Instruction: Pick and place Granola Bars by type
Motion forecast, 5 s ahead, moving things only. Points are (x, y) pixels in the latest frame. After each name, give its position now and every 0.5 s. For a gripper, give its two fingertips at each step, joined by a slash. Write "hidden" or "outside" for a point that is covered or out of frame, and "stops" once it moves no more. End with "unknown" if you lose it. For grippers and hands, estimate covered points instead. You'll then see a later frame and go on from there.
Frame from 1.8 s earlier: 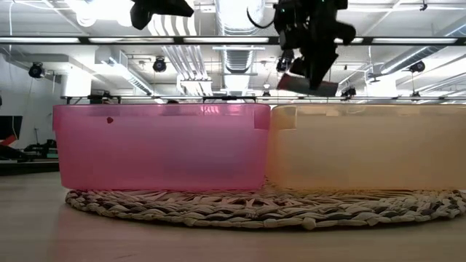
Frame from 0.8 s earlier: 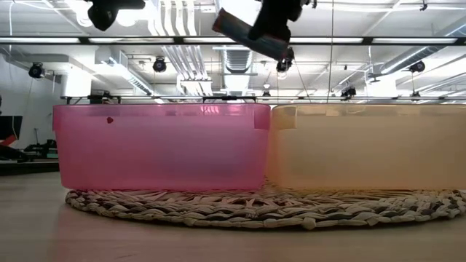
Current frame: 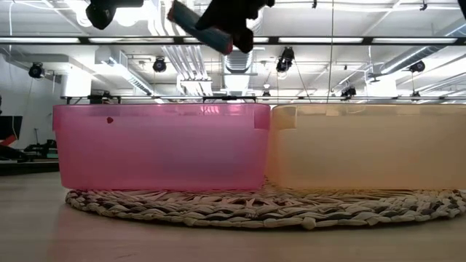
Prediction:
blue granola bar with red ends: (200, 27) (193, 79) (195, 97) (197, 108) (197, 108) hidden hidden hidden hidden hidden hidden
robot's left gripper: (143, 7)/(143, 6) (143, 8)/(143, 8) (143, 9)/(143, 9) (143, 9)/(143, 9) (143, 8)/(143, 8) (143, 9)/(143, 9) (144, 10)/(144, 10) (147, 15)/(147, 15) stops
robot's right gripper: (199, 31)/(200, 35) (194, 84)/(195, 88) (204, 114)/(205, 117) (206, 115)/(206, 118) (208, 116)/(209, 120) (207, 115)/(210, 123) (208, 117)/(208, 118) (218, 77)/(218, 77) outside outside outside

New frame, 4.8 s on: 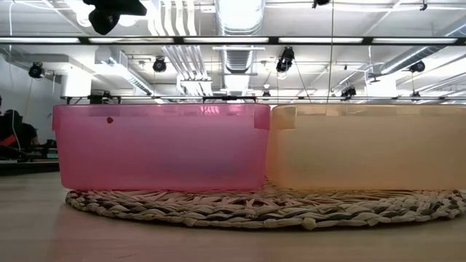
robot's left gripper: (147, 15)/(147, 15) (148, 16)/(148, 16) (151, 27)/(152, 22) (145, 56)/(156, 48) (136, 80)/(152, 79) (125, 109)/(143, 112) (127, 141)/(147, 141) (126, 155)/(145, 154) (120, 168)/(139, 168) (121, 171)/(137, 171) (126, 171)/(132, 171)

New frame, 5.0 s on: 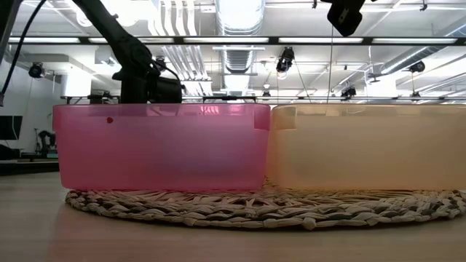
orange and silver granola bar: hidden hidden (189, 92) (213, 58) (252, 12) (265, 11) (315, 6) (328, 23) (321, 42) (328, 73) (336, 90)
robot's left gripper: (126, 171)/(132, 171) (141, 147)/(145, 147) (190, 98)/(194, 96) (216, 70)/(220, 67) (257, 22)/(260, 16) (272, 14)/(275, 7) (322, 5)/outside (343, 20)/(345, 12) (325, 46)/(326, 40) (336, 69)/(336, 65) (341, 97)/(342, 93)

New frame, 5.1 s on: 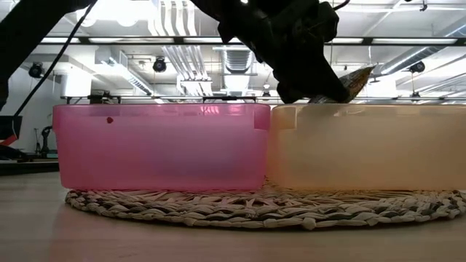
robot's left gripper: (341, 97)/(342, 93) (334, 106)/(337, 95) (319, 85)/(320, 76) outside outside outside outside outside stops

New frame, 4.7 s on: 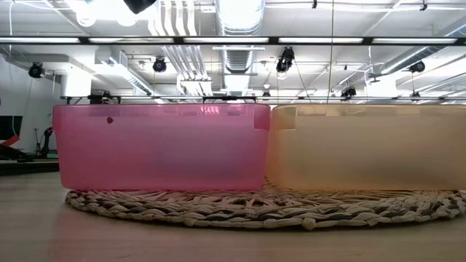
robot's left gripper: outside outside outside outside outside (174, 2)/(174, 2) stops

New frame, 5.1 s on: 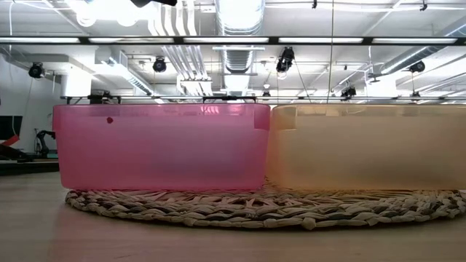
red and silver granola bar: hidden hidden hidden hidden hidden hidden hidden hidden (279, 4) (213, 23) (185, 52)
robot's left gripper: (175, 4)/(175, 4) (175, 4)/(175, 4) (175, 4)/(175, 4) (175, 4)/(175, 4) (175, 4)/(175, 4) (175, 4)/(175, 4) (172, 3)/(172, 3) outside outside outside outside
robot's right gripper: outside outside outside outside outside outside outside outside outside/(261, 0) (212, 26)/(212, 30) (195, 67)/(195, 71)

